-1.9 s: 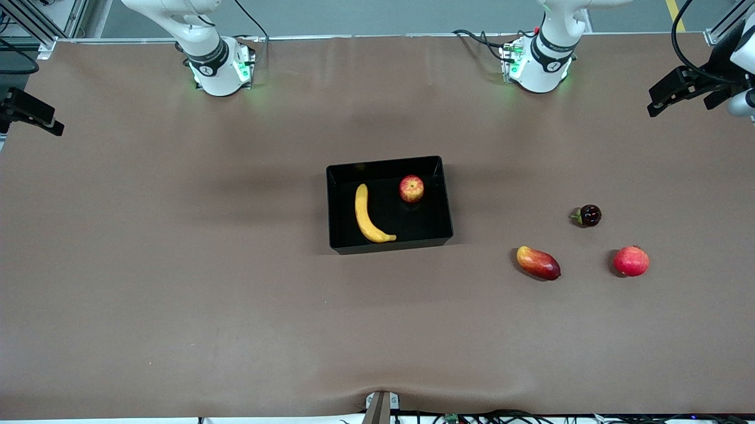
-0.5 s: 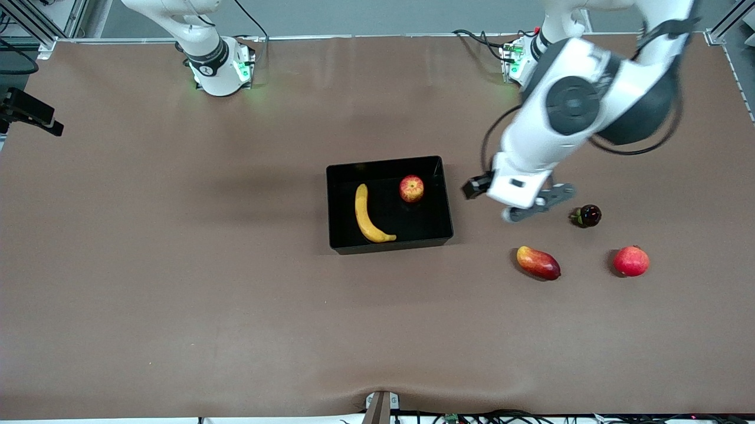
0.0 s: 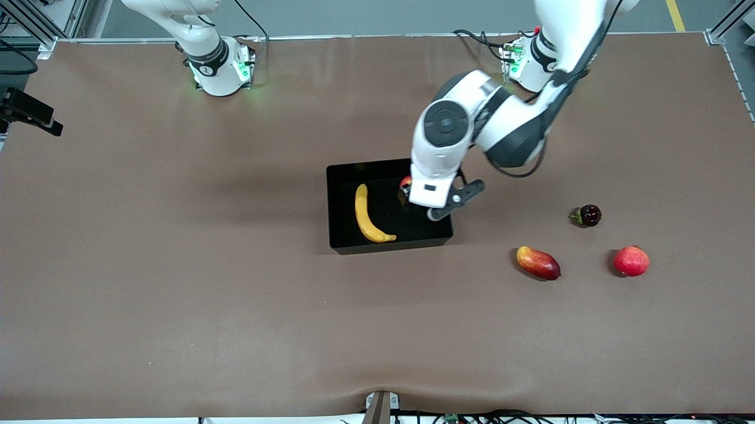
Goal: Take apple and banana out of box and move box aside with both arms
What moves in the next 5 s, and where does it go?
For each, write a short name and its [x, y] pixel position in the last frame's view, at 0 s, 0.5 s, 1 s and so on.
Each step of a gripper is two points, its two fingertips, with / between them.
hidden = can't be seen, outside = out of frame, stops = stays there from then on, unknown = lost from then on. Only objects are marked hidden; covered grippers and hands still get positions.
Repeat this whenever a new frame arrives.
red-yellow apple: [412, 188] [412, 188] [412, 188] [411, 190] [411, 192] [480, 224] [582, 246] [591, 262] stops
robot's left gripper: [411, 197]/[441, 178] [392, 200]/[419, 184] [397, 197]/[423, 182] [401, 194]/[424, 181] [398, 198]/[419, 187] [463, 222]/[492, 211] [576, 249]/[604, 242] [583, 267]/[608, 263] [580, 270]/[606, 267] [578, 260]/[614, 258] [469, 225]/[505, 225]

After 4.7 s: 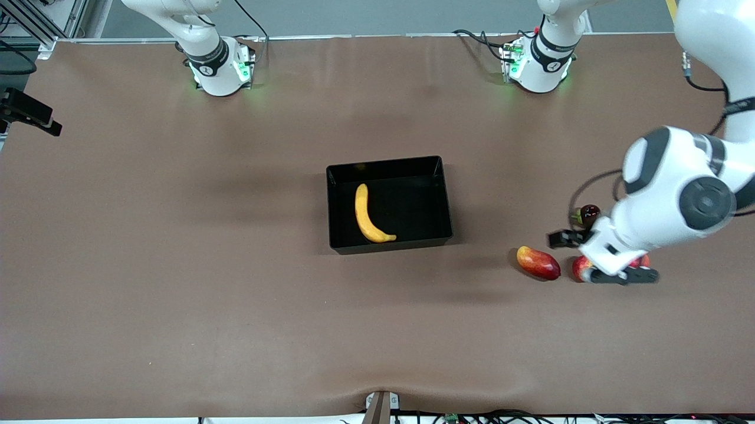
yellow banana: [368, 218] [368, 218] [368, 218] [368, 218] [368, 218] [400, 225] [458, 239] [516, 253] [559, 290] [570, 312] [572, 317]
robot's left gripper: [554, 246]/[592, 245] [425, 222]/[461, 219] [371, 224]/[403, 218] [350, 229]/[380, 221] [355, 229]/[374, 224] [357, 227]/[369, 224] [391, 228]/[407, 225] [509, 272]/[523, 264] [577, 313]/[585, 302] [564, 333]/[571, 324] [572, 334]/[580, 326]
robot's right gripper: [7, 128]/[58, 131] [7, 128]/[58, 131] [7, 128]/[58, 131] [7, 128]/[58, 131] [8, 129]/[59, 132] [14, 134]/[64, 137] [72, 166]/[117, 164] [168, 188]/[208, 183] [256, 198]/[293, 196] [305, 216]/[338, 215] [315, 219]/[336, 219]

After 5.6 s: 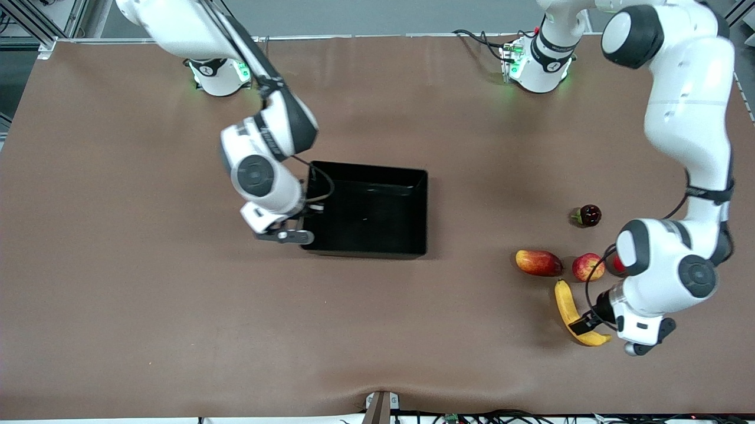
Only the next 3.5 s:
black box: [366, 210] [281, 217] [185, 209] [174, 211] stops
robot's left gripper: [572, 328]/[593, 312] [588, 296]/[619, 277] [620, 258]/[661, 245] [611, 221]/[658, 210] [624, 198]/[672, 186] [632, 176]/[680, 166] stops
robot's right gripper: [306, 213]/[308, 214] [212, 216]/[214, 216] [121, 213]/[123, 213] [103, 217]/[104, 217] [98, 219]/[111, 219] [29, 228]/[63, 223] outside/[39, 203] [0, 157]/[51, 149]

